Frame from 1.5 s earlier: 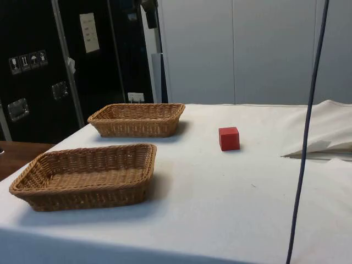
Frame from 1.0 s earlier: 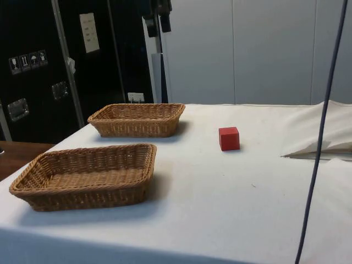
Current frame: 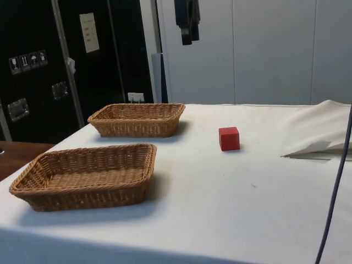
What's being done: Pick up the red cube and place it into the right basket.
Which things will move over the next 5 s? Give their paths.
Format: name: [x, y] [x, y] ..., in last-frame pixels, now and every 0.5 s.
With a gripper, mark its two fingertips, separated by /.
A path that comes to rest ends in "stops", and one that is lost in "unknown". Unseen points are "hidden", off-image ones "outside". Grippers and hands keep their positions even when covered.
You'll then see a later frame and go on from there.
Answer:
red cube: [229, 139] [229, 139] [229, 139] [229, 139] [229, 139] [229, 139] [229, 139] [229, 139] [227, 135] [224, 129] [221, 124]
black robot gripper: [187, 43]/[195, 39] [199, 55]/[204, 50] [212, 67]/[213, 61] [221, 82]/[220, 74] [226, 101]/[224, 91] [230, 120]/[228, 109] [232, 131]/[229, 120] [232, 138]/[229, 127] [230, 137]/[227, 127] [226, 132]/[224, 124] [222, 127]/[221, 121]

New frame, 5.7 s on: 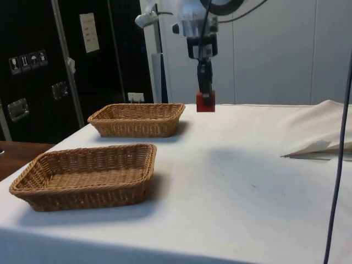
red cube: [206, 101] [196, 90] [187, 85] [177, 84] [166, 82] [158, 92] [154, 99] [149, 105] [145, 112] [144, 114] [143, 117]
black robot gripper: [207, 104]/[206, 98] [196, 93]/[196, 88] [187, 88]/[189, 83] [177, 86]/[180, 82] [166, 84]/[169, 80] [156, 94]/[161, 89] [152, 101]/[157, 96] [147, 108]/[153, 103] [142, 115]/[149, 110] [139, 107]/[148, 101] [135, 100]/[148, 92]

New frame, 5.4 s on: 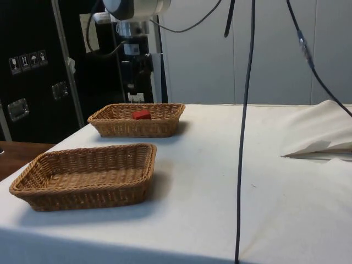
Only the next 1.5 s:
black robot gripper: [133, 94]/[148, 84] [125, 87]/[141, 78] [123, 81]/[138, 72] [128, 78]/[144, 70]

